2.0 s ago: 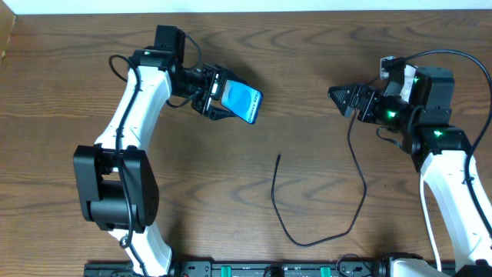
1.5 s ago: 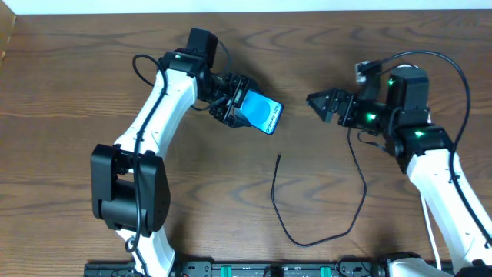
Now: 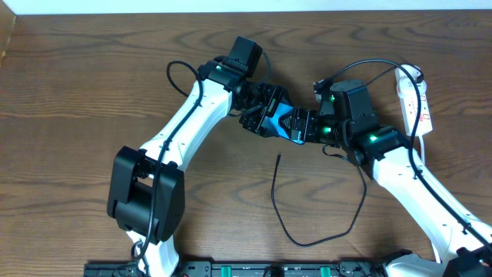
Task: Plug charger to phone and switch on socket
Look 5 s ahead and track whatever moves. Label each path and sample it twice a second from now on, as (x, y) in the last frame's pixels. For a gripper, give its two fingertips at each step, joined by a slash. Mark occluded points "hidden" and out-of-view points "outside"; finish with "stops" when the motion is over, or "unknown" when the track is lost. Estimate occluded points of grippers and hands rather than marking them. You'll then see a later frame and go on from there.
blue-screen phone: (282, 122) (283, 121) (286, 121) (288, 122) (294, 121) (314, 107) (322, 94) (316, 87) (310, 80) (308, 76) (309, 75)
robot's left gripper: (281, 133)/(293, 107) (283, 133)/(295, 108) (286, 134)/(298, 108) (286, 134)/(298, 108) (290, 126)/(298, 110) (293, 115)/(310, 83) (292, 84)/(309, 54) (290, 74)/(303, 41) (295, 77)/(309, 44) (295, 77)/(308, 43) (296, 73)/(305, 47)
robot's right gripper: (280, 120)/(304, 124) (285, 120)/(299, 123) (287, 121)/(297, 124) (290, 122)/(293, 122) (293, 122)/(294, 122) (320, 107)/(320, 107) (320, 76)/(320, 76) (311, 72)/(311, 72) (303, 75)/(303, 75) (306, 73)/(306, 73) (307, 72)/(307, 72)

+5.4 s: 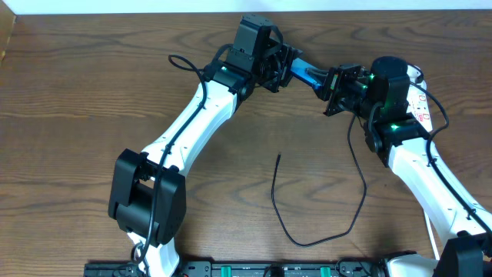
blue-screen phone: (309, 75) (309, 74) (308, 74) (299, 72) (260, 70) (222, 67) (211, 66) (205, 65) stops
robot's left gripper: (298, 67)/(303, 53) (299, 64)/(302, 56) (300, 61)/(300, 59) (294, 58)/(295, 57) (262, 52)/(262, 51) (230, 49)/(230, 48) (214, 45)/(214, 45) stops
robot's right gripper: (307, 72)/(307, 72) (306, 70)/(306, 70) (306, 70)/(306, 70) (310, 54)/(300, 86) (310, 54)/(308, 87) (301, 65)/(310, 87) (306, 62)/(327, 83) (280, 108)/(311, 122) (270, 153)/(299, 160) (266, 163)/(294, 169) (265, 161)/(289, 168)

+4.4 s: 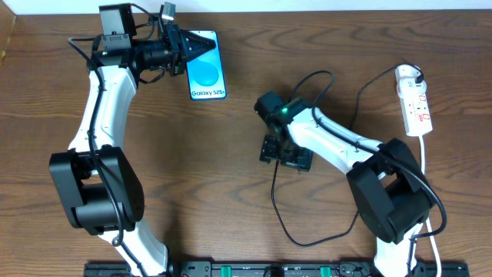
blue-screen phone: (205, 65) (205, 65) (205, 65) (205, 65) (205, 65) (204, 61) (203, 51) (201, 42) (184, 25) (187, 25) (200, 27)
black charger cable: (364, 198) (364, 198) (364, 198) (363, 197) (357, 194) (350, 189) (342, 184) (334, 178) (324, 167) (317, 162) (316, 162)
robot's left gripper: (214, 45)/(214, 45) (214, 45)/(214, 45) (214, 45)/(214, 45) (214, 45)/(214, 45) (214, 45)/(214, 45) (215, 46)/(216, 45) (215, 41)/(215, 41) (209, 17)/(209, 17) outside outside outside
robot's right gripper: (268, 161)/(296, 168) (265, 162)/(291, 168) (266, 162)/(285, 168) (275, 164)/(275, 164) (263, 158)/(263, 158) (232, 134)/(232, 134) (218, 128)/(218, 128) (214, 119)/(214, 119) (215, 93)/(215, 93) (217, 88)/(217, 88) (217, 85)/(217, 85)

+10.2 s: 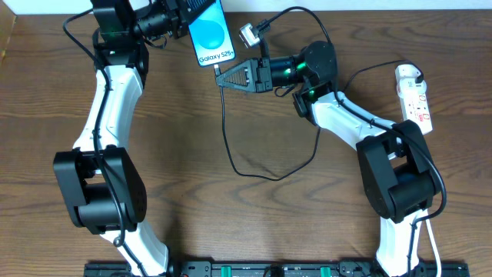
blue-screen phone: (208, 27) (208, 27) (208, 28) (210, 32) (198, 34) (202, 42) (210, 52) (219, 62) (257, 112) (276, 140) (281, 146)
black charger cable: (312, 160) (312, 160) (312, 160) (312, 160) (307, 158) (306, 158) (305, 159) (304, 161) (339, 185) (360, 198) (365, 199)
robot's left gripper: outside outside (217, 1)/(217, 1) (219, 2)/(219, 1) (209, 5)/(209, 5) (192, 7)/(192, 7) (193, 9)/(193, 9) (235, 46)/(235, 46) (266, 100)/(267, 99) (287, 130)/(288, 129) (286, 131)/(287, 131)
robot's right gripper: (218, 79)/(218, 79) (221, 78)/(221, 78) (220, 77)/(220, 77) (220, 78)/(220, 78) (224, 71)/(221, 76) (226, 92)/(237, 104) (259, 119)/(288, 130) (319, 90)/(357, 105) (332, 93)/(372, 110) (333, 95)/(373, 111) (333, 97)/(373, 114)

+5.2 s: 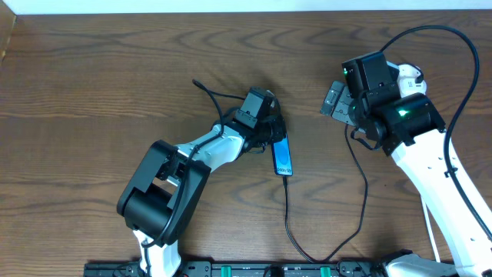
robot's left gripper: (285, 133)/(286, 133) (284, 135)/(286, 134) (280, 136)/(289, 134) (277, 137)/(288, 134) (269, 137)/(281, 134) (264, 136)/(278, 133) (233, 124)/(247, 122) (185, 90)/(225, 94) (175, 92)/(217, 96) (178, 92)/(219, 96) (179, 95)/(220, 99)
robot's right gripper: (333, 97)/(373, 114) (333, 97)/(373, 114) (333, 97)/(374, 114) (334, 98)/(374, 114) (334, 98)/(374, 114) (334, 98)/(374, 114) (334, 98)/(374, 114) (334, 98)/(374, 114) (331, 99)/(371, 114) (345, 92)/(384, 100) (431, 88)/(472, 102)

